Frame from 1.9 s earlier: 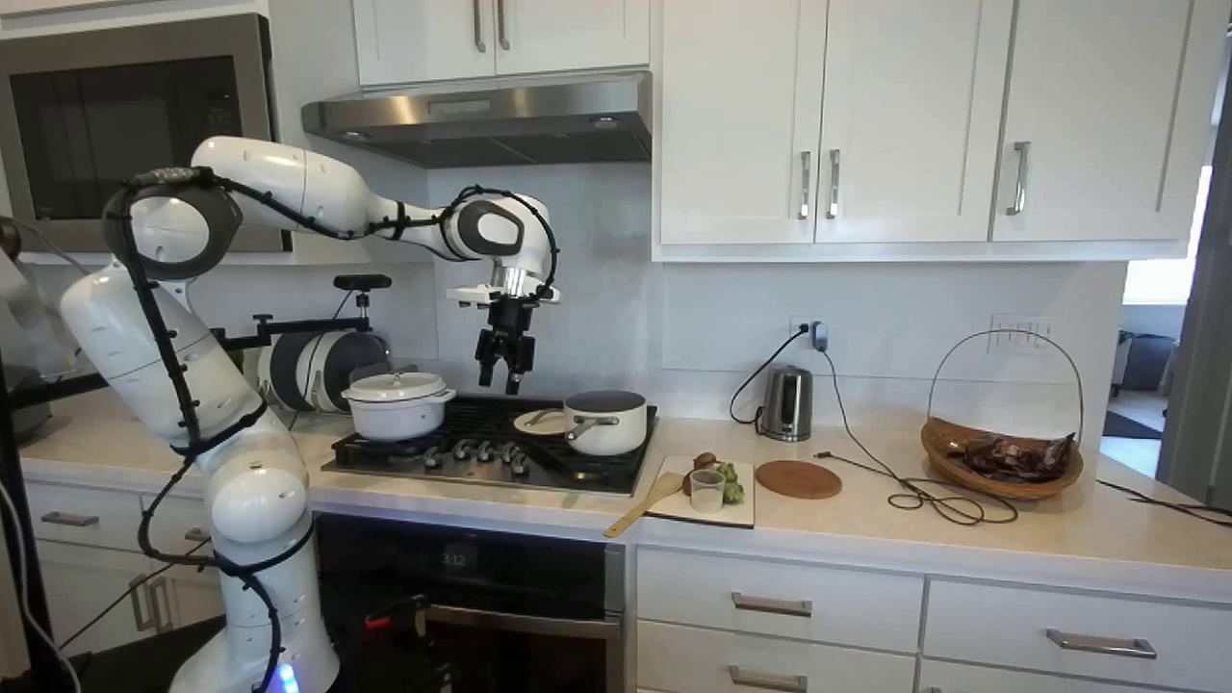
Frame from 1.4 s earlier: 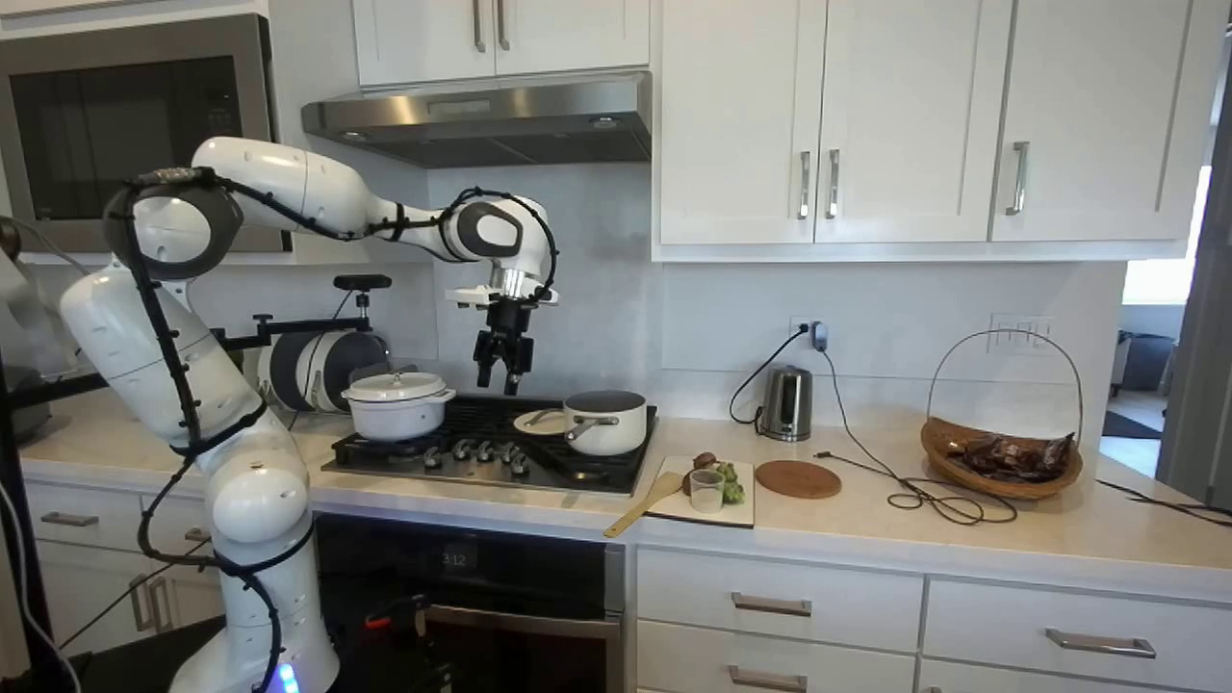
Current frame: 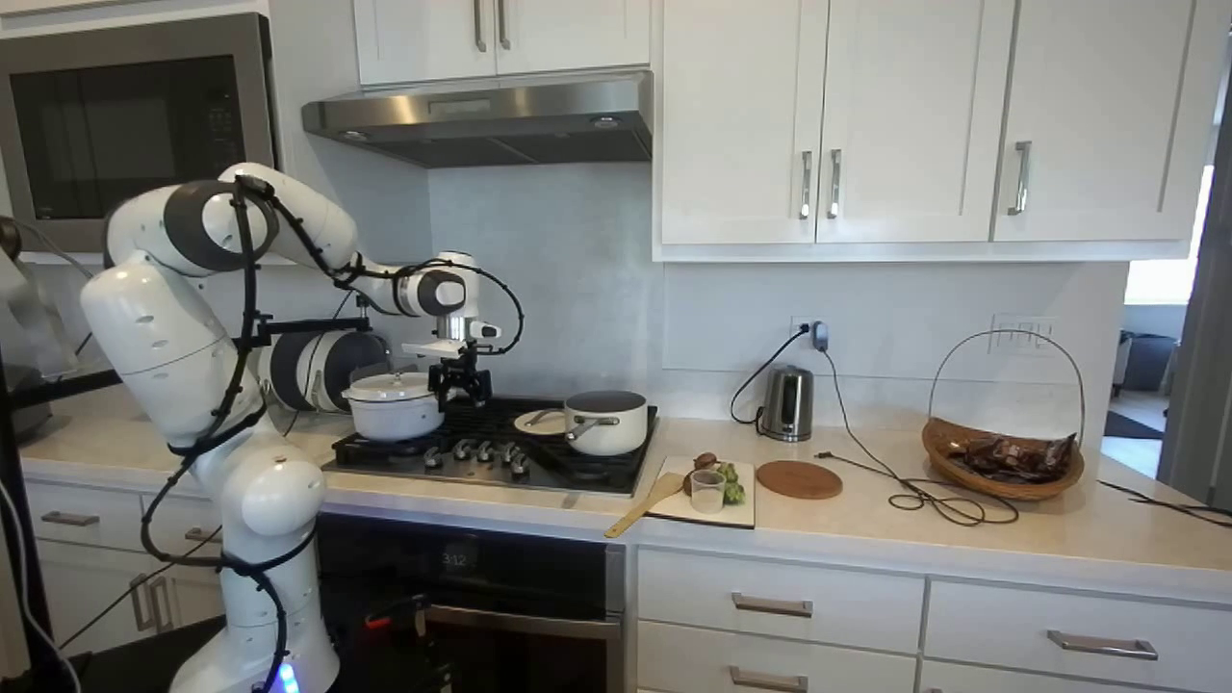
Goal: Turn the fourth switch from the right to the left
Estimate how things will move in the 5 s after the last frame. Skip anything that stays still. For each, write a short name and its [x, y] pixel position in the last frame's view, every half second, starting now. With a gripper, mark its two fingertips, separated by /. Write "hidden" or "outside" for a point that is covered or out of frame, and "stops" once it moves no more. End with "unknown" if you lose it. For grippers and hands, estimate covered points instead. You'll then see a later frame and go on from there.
gripper: [477, 417]/[445, 412] [472, 426]/[440, 421] [469, 429]/[437, 425] [473, 435]/[441, 430] [475, 443]/[445, 437] [472, 447]/[452, 444] [476, 445]/[457, 443] stops

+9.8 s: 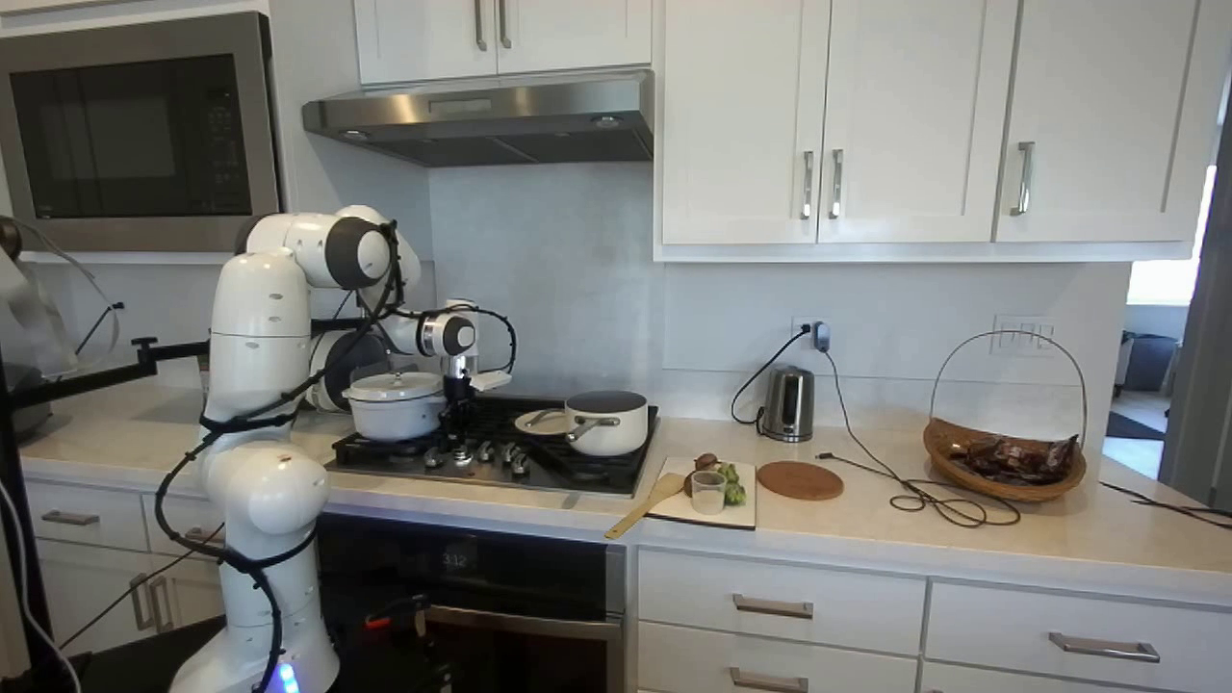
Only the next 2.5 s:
gripper: [461, 446]/[456, 448] [464, 447]/[455, 451] [472, 461]/[453, 458] [466, 462]/[446, 454] [474, 429]/[450, 424] [475, 394]/[443, 392]

